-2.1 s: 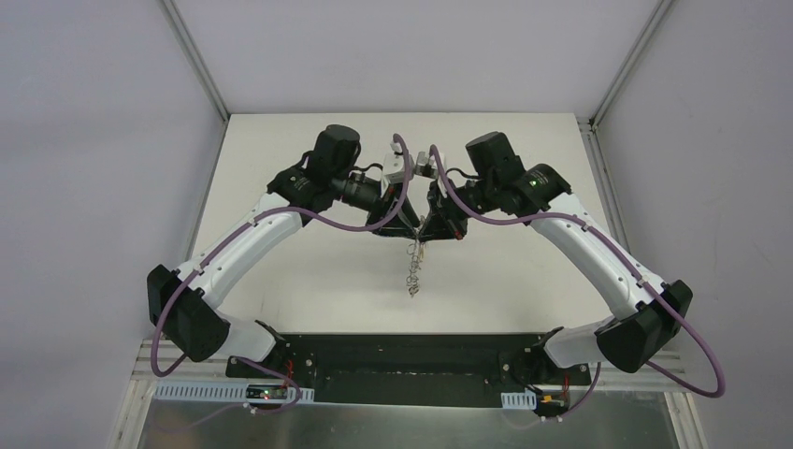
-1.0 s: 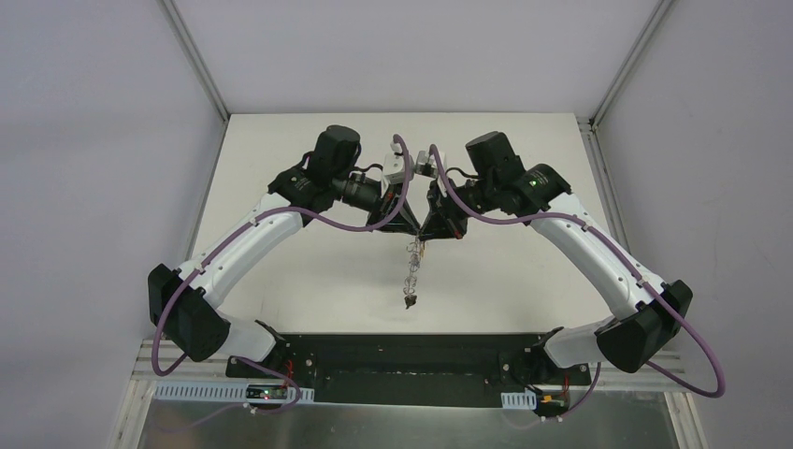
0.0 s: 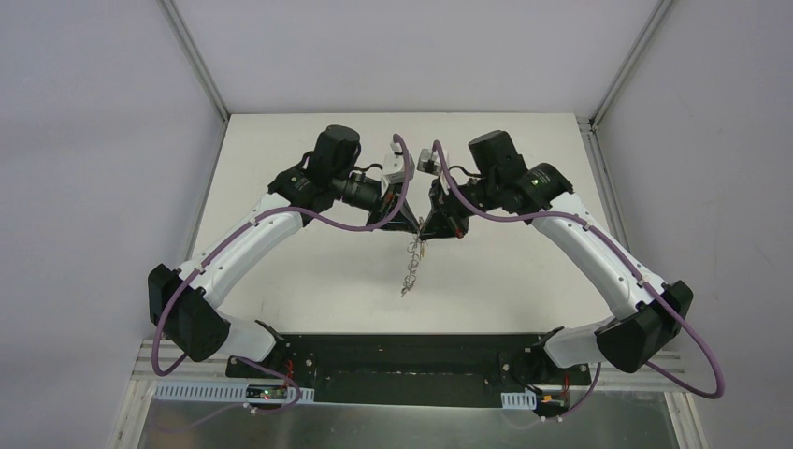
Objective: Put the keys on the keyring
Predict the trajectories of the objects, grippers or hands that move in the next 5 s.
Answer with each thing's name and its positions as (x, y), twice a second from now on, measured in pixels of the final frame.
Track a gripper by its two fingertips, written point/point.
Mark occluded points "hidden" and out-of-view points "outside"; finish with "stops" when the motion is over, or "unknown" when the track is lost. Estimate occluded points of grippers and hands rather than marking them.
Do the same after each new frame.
large metal keyring disc: (414, 259) (421, 254) (427, 245) (424, 240) (429, 232) (437, 228) (435, 235) (434, 235) (432, 235) stops
key with yellow tag: (423, 248) (427, 239) (434, 235) (432, 228) (438, 221) (445, 214) (442, 220) (442, 221) (440, 224) stops
key with black tag: (405, 289) (415, 295) (424, 285) (416, 279) (420, 272) (432, 267) (430, 275) (426, 274) (422, 273) (417, 272) (411, 266)
robot's left gripper: (422, 226)/(421, 229) (426, 222)/(426, 224) (431, 213)/(431, 215) (430, 204)/(430, 206) (435, 198)/(435, 200) stops
robot's right gripper: (421, 235)/(421, 235) (429, 230)/(431, 225) (447, 218)/(449, 211) (469, 223)/(475, 213) (472, 223)/(479, 213) (463, 236)/(465, 223) (451, 221)/(453, 209) (444, 215)/(446, 208) (443, 211)/(443, 209) stops

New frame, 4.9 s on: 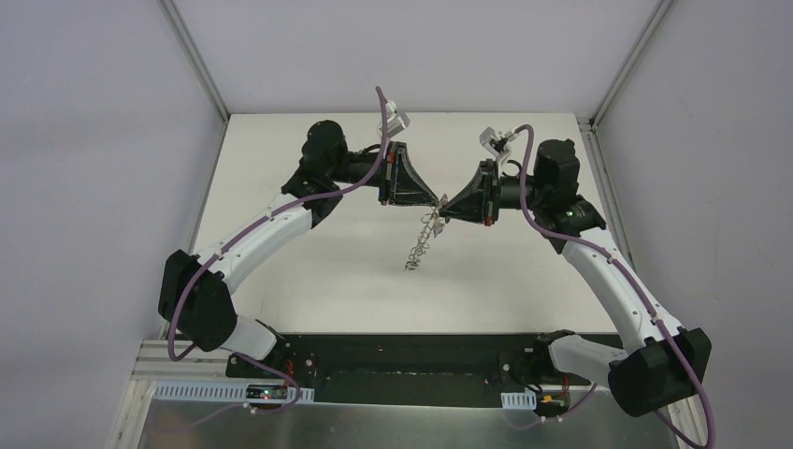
large metal keyring disc: (429, 231) (428, 233) (428, 233) (428, 233) (429, 234) (428, 235) (426, 236) (424, 257) stops
key with yellow tag: (439, 227) (440, 229) (440, 226) (442, 226) (443, 227) (443, 229) (441, 231) (435, 252) stops
key with black tag: (410, 265) (415, 272) (411, 267) (412, 270) (414, 271) (415, 271) (408, 269) (408, 287) (410, 295) (408, 302) (409, 301)
robot's left gripper: (439, 197)/(439, 199) (440, 195)/(440, 197) (439, 198)/(439, 199) (440, 198)/(439, 199) (440, 198)/(439, 199) (440, 198)/(439, 199) (439, 200)/(439, 201) (424, 208)/(423, 223) (425, 220)/(425, 234) (430, 225)/(430, 232) (428, 230)/(428, 235)
robot's right gripper: (439, 212)/(439, 212) (439, 216)/(439, 210) (445, 215)/(446, 205) (441, 208)/(441, 204) (439, 207)/(439, 204) (437, 212)/(437, 210) (438, 214)/(438, 213) (434, 234)/(434, 234) (427, 243)/(427, 243) stops

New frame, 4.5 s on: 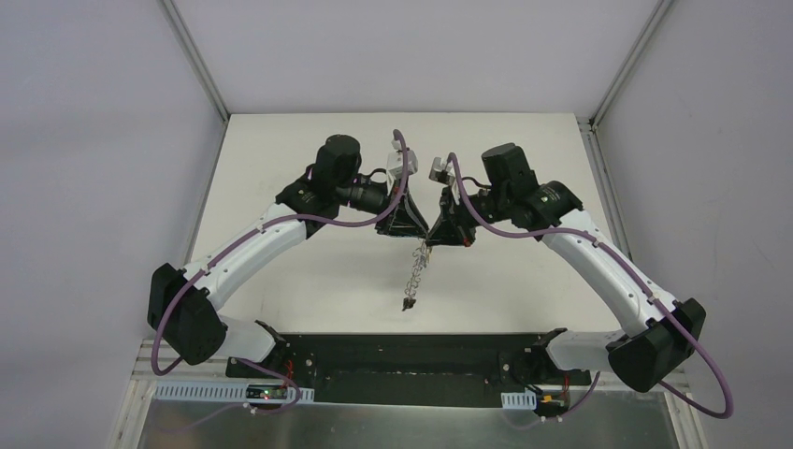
large metal keyring disc: (419, 265) (422, 262) (425, 258) (428, 255) (428, 251) (426, 248) (427, 254) (427, 247) (429, 243) (438, 246) (438, 246)
key with yellow tag: (428, 253) (431, 251) (435, 249) (439, 246) (439, 243) (437, 244) (439, 245) (439, 243) (441, 240) stops
key with blue tag: hidden hidden hidden hidden hidden hidden (439, 256) (430, 239) (424, 228) hidden hidden
key with black tag: (408, 303) (409, 301) (410, 300) (412, 297) (414, 288) (408, 279) (409, 290) (411, 284) (424, 281) (454, 287) (454, 285)
robot's left gripper: (430, 225)/(430, 232) (428, 230)/(428, 235) (429, 232)/(429, 234) (437, 222)/(436, 224) (438, 219)/(438, 221) (438, 219)/(438, 221) (438, 218)/(438, 220) (440, 213)/(440, 214) stops
robot's right gripper: (426, 241)/(426, 241) (426, 241)/(426, 240) (427, 240)/(428, 239) (440, 231)/(442, 224) (445, 231)/(445, 224) (443, 231)/(443, 226) (440, 230)/(440, 229) (437, 228)/(437, 228) (436, 224)/(436, 223) (444, 229)/(444, 222) (446, 230)/(446, 219)

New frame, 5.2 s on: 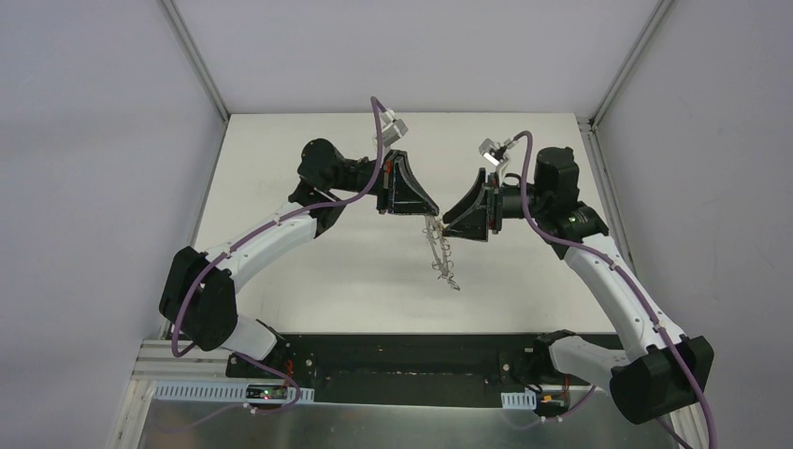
large metal keyring disc: (439, 246) (430, 243) (424, 241) (426, 246) (429, 248) (431, 249) (433, 249) (433, 251) (434, 253) (439, 253) (453, 258)
key with yellow tag: (444, 237) (442, 234) (441, 232) (442, 234) (444, 235) (447, 235) (450, 235) (450, 237) (451, 237) (459, 242) hidden
key with blue tag: hidden hidden (394, 226) hidden hidden hidden (416, 237) (414, 243) (410, 255) (428, 243) (439, 231)
key with black tag: (454, 284) (438, 282) (424, 281) (420, 283) (420, 283) (424, 282) (429, 281) (447, 286) (448, 292) (434, 289) (430, 284)
robot's left gripper: (440, 207)/(439, 208) (441, 207)/(440, 208) (441, 206)/(440, 208) (439, 208)/(439, 210) (438, 213)/(438, 215) (438, 213)/(437, 214) (434, 216)/(434, 217) (430, 220)/(430, 222) (429, 222)/(429, 224) (414, 215)/(417, 235) (374, 200)/(390, 228)
robot's right gripper: (442, 231)/(443, 218) (435, 231)/(435, 222) (440, 224)/(440, 223) (444, 227)/(444, 227) (444, 226)/(444, 226) (449, 227)/(449, 227) (452, 225)/(452, 225) (450, 228)/(450, 228) (448, 230)/(448, 229) (451, 232)/(451, 232) (485, 253)/(486, 253)

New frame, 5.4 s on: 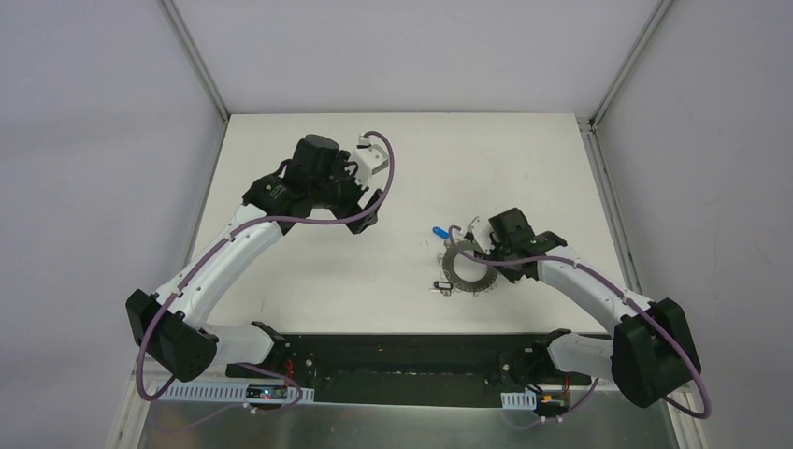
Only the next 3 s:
robot's left gripper: (355, 191)/(377, 219) (332, 182)/(361, 210) (305, 186)/(339, 212) (267, 200)/(308, 214) (267, 208)/(307, 218) stops
robot's right gripper: (510, 270)/(510, 270) (518, 276)/(522, 271) (516, 280)/(541, 257) (504, 236)/(540, 223) (502, 217)/(539, 212) stops

